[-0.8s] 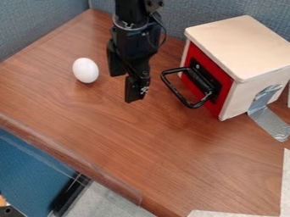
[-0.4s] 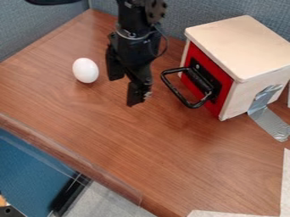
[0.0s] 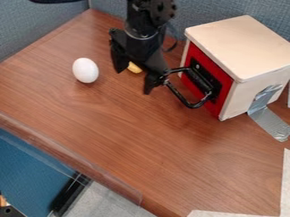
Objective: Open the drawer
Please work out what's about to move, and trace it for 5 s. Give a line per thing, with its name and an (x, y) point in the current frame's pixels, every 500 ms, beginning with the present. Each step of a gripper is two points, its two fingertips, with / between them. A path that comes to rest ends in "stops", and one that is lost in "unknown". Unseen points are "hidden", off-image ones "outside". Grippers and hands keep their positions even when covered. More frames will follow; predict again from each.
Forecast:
wooden drawer with red front: (205, 81) (205, 81) (205, 81) (205, 81) (205, 81) (205, 81) (199, 85) (192, 89) (185, 92) (181, 93) (177, 94)
black robot gripper: (119, 72)/(146, 94) (129, 79)/(159, 92) (138, 86)/(171, 90) (150, 90)/(184, 89) (152, 99)/(185, 97) (162, 101)/(184, 100) (154, 97)/(168, 97) (140, 98)/(150, 98) (125, 101)/(134, 101) (116, 103)/(125, 103) (110, 103)/(119, 102)

